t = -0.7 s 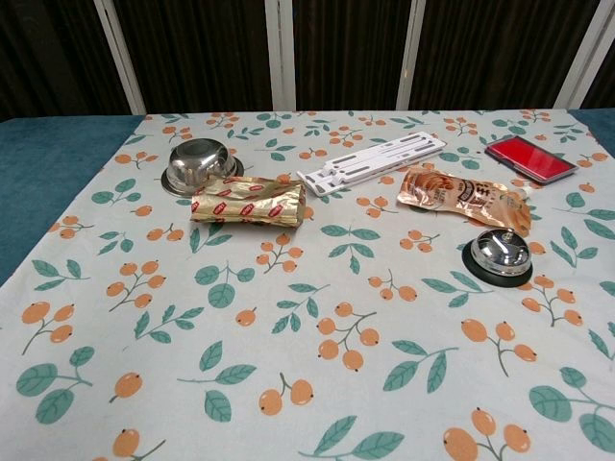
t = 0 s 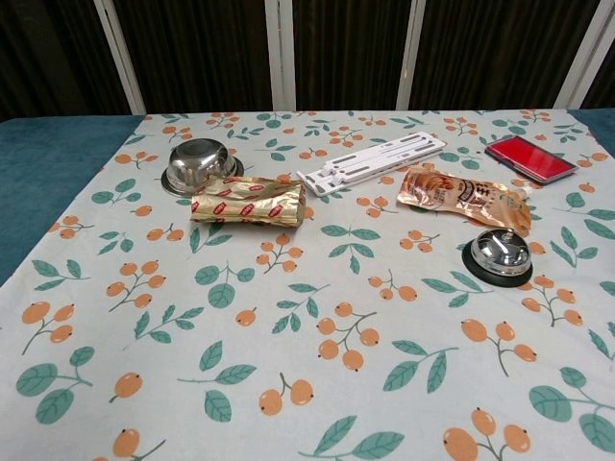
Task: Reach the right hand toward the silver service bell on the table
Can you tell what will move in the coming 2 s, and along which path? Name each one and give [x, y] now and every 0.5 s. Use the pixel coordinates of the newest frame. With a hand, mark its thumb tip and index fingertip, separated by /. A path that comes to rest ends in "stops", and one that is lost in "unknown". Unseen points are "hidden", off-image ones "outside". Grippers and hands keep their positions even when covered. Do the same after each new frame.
robot hand: outside outside [589, 242]/[535, 189] [573, 264]/[520, 210] [546, 301]/[494, 244]

